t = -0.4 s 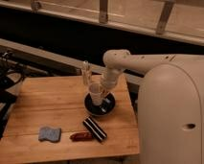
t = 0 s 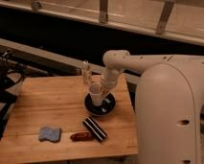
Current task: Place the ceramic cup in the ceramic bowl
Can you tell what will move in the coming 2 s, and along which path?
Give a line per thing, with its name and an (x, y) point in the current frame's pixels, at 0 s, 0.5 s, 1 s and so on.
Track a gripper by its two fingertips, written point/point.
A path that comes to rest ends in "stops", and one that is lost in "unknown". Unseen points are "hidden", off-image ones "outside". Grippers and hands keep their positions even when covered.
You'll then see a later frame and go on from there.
white ceramic cup: (96, 94) (96, 94) (95, 95) (99, 100) (103, 100)
robot's right gripper: (102, 96)/(103, 97) (99, 95)/(105, 99) (93, 92)/(111, 101) (91, 90)/(112, 101) (90, 87)/(112, 97)

